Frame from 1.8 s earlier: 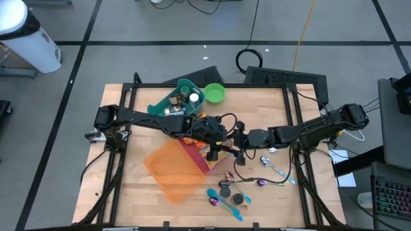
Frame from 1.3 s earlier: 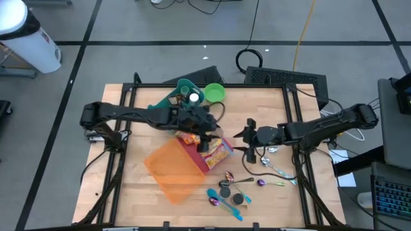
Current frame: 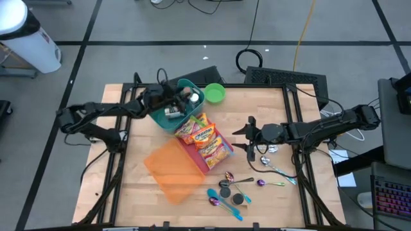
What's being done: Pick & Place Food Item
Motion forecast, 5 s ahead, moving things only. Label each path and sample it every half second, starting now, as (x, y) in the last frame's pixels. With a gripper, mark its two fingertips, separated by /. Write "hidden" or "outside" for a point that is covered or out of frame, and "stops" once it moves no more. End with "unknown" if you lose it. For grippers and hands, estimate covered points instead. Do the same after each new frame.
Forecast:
orange spice jar: (186, 92) (184, 87) (184, 87) (182, 87) (182, 88) (182, 87) (182, 87) (183, 87) (184, 95) (185, 104) (185, 108)
robot's left gripper: (186, 87)/(190, 92) (184, 82)/(188, 86) (184, 83)/(188, 86) (182, 82)/(186, 86) (180, 84)/(185, 87) (181, 82)/(186, 86) (181, 83)/(186, 87) (182, 84)/(187, 87) (179, 83)/(190, 91) (182, 83)/(190, 90) (176, 85)/(183, 94)

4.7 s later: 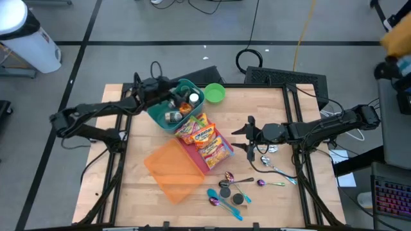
robot's left gripper: (181, 82)/(188, 90) (176, 87)/(182, 97) (179, 92)/(184, 102) (178, 92)/(184, 102) (178, 92)/(184, 102) (178, 93)/(183, 103) stops
robot's right gripper: (231, 143)/(231, 134) (229, 148)/(228, 139) (243, 179)/(237, 169) (241, 167)/(237, 157) (241, 167)/(237, 157) (247, 182)/(241, 171) (254, 192)/(252, 178) (245, 205)/(240, 192) (240, 210)/(234, 198) (238, 214)/(231, 202) (236, 213)/(231, 205)

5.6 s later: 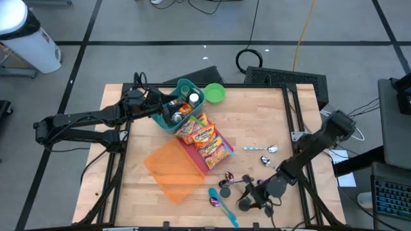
black-lidded spice jar: (244, 204) (234, 173) (224, 142) (219, 133) (211, 126) (203, 119) (174, 111) (171, 112) (174, 113) stops
robot's left gripper: (178, 96)/(183, 104) (194, 109)/(197, 119) (217, 122)/(216, 135) (222, 129)/(222, 142) (225, 129)/(225, 142) (213, 120)/(214, 129) (170, 101)/(176, 108) (160, 107)/(167, 111) (156, 111)/(163, 114) stops
robot's right gripper: (243, 210)/(239, 203) (231, 165)/(229, 158) (220, 143)/(221, 136) (219, 143)/(220, 136) (219, 143)/(220, 137) (220, 142)/(221, 132) (226, 142)/(227, 131) stops

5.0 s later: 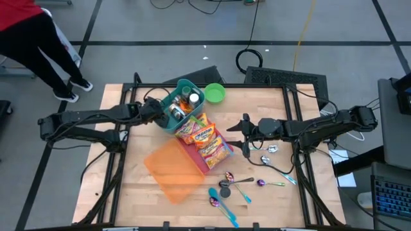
gray-lidded spice jar: (225, 192) (225, 192) (225, 192) (225, 192) (225, 192) (225, 192) (229, 177) (223, 147) (221, 137) (219, 137) (217, 136)
robot's left gripper: (155, 111)/(163, 115) (155, 109)/(166, 114) (165, 98)/(173, 107) (169, 98)/(176, 107) (169, 99)/(176, 106) (169, 99)/(176, 106) (174, 104)/(179, 112) (203, 118)/(205, 131) (221, 127)/(221, 141) (221, 131)/(221, 144) (223, 131)/(223, 144)
robot's right gripper: (226, 142)/(227, 131) (229, 146)/(229, 136) (239, 171)/(236, 160) (241, 193)/(234, 181) (228, 205)/(221, 190) (225, 200)/(220, 192) (226, 184)/(223, 177) (218, 146)/(219, 140) stops

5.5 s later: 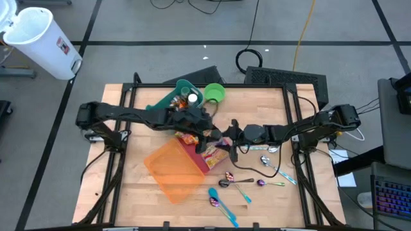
gray-lidded spice jar: (216, 135) (187, 112) (171, 112) (172, 117) stops
silver spoon with light blue patterned handle: (260, 148) (260, 148) (260, 148) (260, 148) (260, 148) (260, 148) (262, 148) (265, 147) (262, 147) (256, 149) (251, 150)
robot's left gripper: (218, 128)/(218, 137) (187, 105)/(191, 114) (168, 108)/(173, 113) (169, 116)/(175, 121) (169, 115)/(179, 123) (171, 113)/(179, 121) (171, 106)/(178, 115) stops
robot's right gripper: (216, 148)/(217, 139) (218, 149)/(219, 138) (218, 149)/(219, 137) (218, 149)/(218, 137) (218, 149)/(219, 138) (223, 152)/(222, 141) (260, 148)/(265, 141) (272, 150)/(279, 147) (259, 148)/(265, 146) (255, 149)/(259, 145) (265, 145)/(270, 143)

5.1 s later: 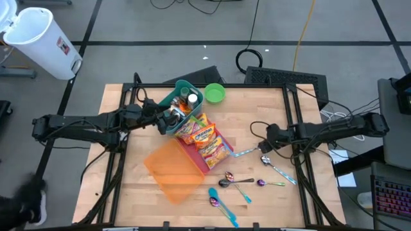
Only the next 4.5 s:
silver spoon with light blue patterned handle: (250, 151) (244, 146) (237, 141) (229, 140) (224, 140) (226, 137) stops
robot's left gripper: (171, 106)/(178, 115) (171, 106)/(178, 115) (172, 105)/(178, 114) (183, 104)/(189, 113) (203, 115)/(206, 126) (223, 120)/(226, 133) (229, 120)/(232, 134) (230, 125)/(232, 136) (231, 129)/(231, 131) (231, 127)/(232, 136)
robot's right gripper: (261, 146)/(266, 145) (261, 146)/(263, 145) (253, 133)/(253, 133) (243, 120)/(243, 120) (240, 121)/(240, 121) (241, 126)/(241, 126) (235, 128)/(235, 128) stops

